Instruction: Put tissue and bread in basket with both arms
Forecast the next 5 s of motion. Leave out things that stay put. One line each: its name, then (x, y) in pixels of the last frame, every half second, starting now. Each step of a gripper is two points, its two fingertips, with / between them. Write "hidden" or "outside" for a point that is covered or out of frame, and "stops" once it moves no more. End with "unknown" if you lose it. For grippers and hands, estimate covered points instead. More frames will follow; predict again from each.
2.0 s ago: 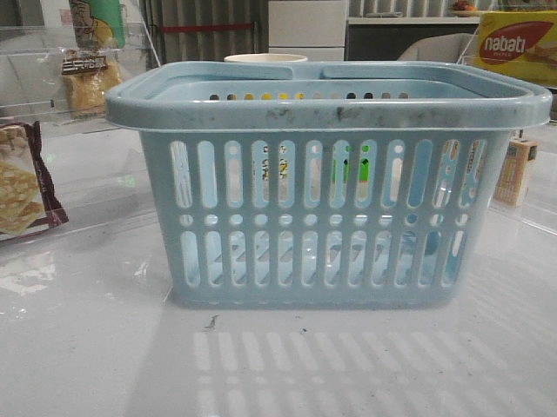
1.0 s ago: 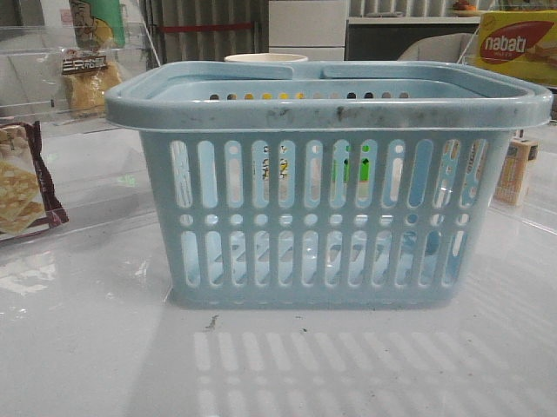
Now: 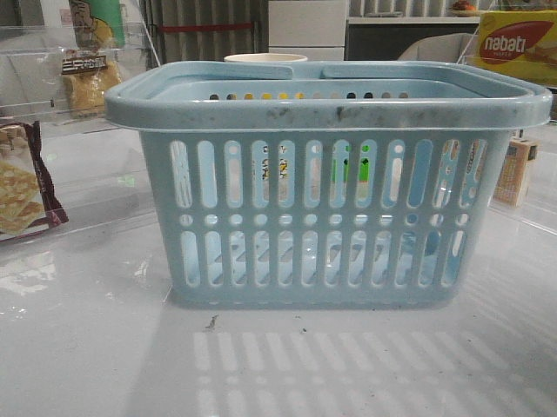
black tissue pack: hidden hidden hidden hidden hidden hidden (357, 70) (377, 169) (396, 265) stops
robot's left gripper: outside outside outside outside outside outside outside outside outside/(7, 63) (28, 49)/(76, 48) (65, 81)/(107, 81)
robot's right gripper: outside outside outside outside outside outside (407, 38)/(435, 42) (401, 35)/(452, 38) outside outside outside

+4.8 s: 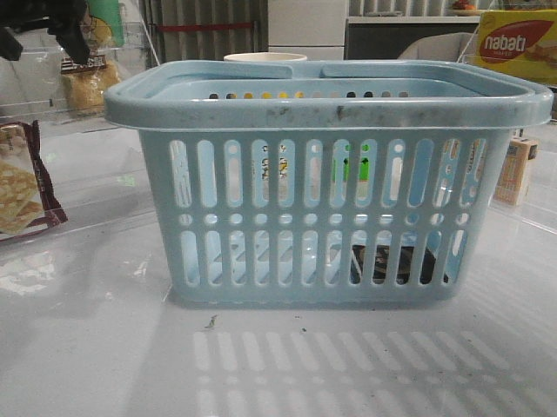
bread in clear wrapper: (90, 81) hidden hidden hidden (262, 81) (296, 213) (286, 215) stops
robot's left gripper: (50, 64)/(95, 63) (72, 87)/(108, 86) (77, 61)/(88, 61) outside (286, 22)/(298, 22) (283, 32)/(324, 33) outside outside outside outside outside

